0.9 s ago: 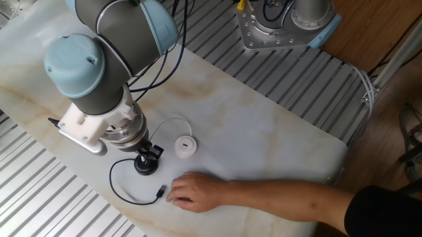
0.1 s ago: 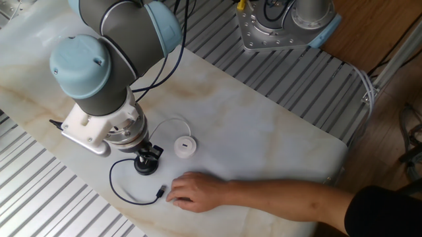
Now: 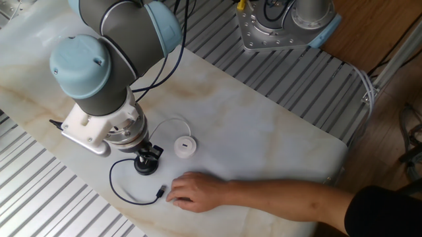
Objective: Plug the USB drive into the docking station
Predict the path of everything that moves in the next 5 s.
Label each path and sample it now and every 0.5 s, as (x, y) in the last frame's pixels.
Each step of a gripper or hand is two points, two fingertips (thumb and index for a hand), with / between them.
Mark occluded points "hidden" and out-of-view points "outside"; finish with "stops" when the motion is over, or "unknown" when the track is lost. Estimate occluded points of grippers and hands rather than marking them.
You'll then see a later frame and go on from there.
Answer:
human hand: (173, 203)/(167, 199) (173, 203)/(167, 199) (173, 203)/(167, 199) (173, 203)/(167, 199) (173, 203)/(167, 199) (173, 203)/(167, 199) (173, 203)/(167, 199) (173, 203)/(167, 199) (173, 202)/(167, 199) (172, 202)/(167, 199) (191, 215)/(182, 212)
gripper: (145, 156)/(145, 156) (145, 155)/(145, 155) (147, 156)/(146, 156) (147, 156)/(146, 156) (148, 156)/(147, 156) (147, 157)/(146, 157) (145, 158)/(145, 158) (145, 160)/(144, 159) (156, 154)/(140, 148) (159, 143)/(146, 139) (150, 128)/(150, 127)

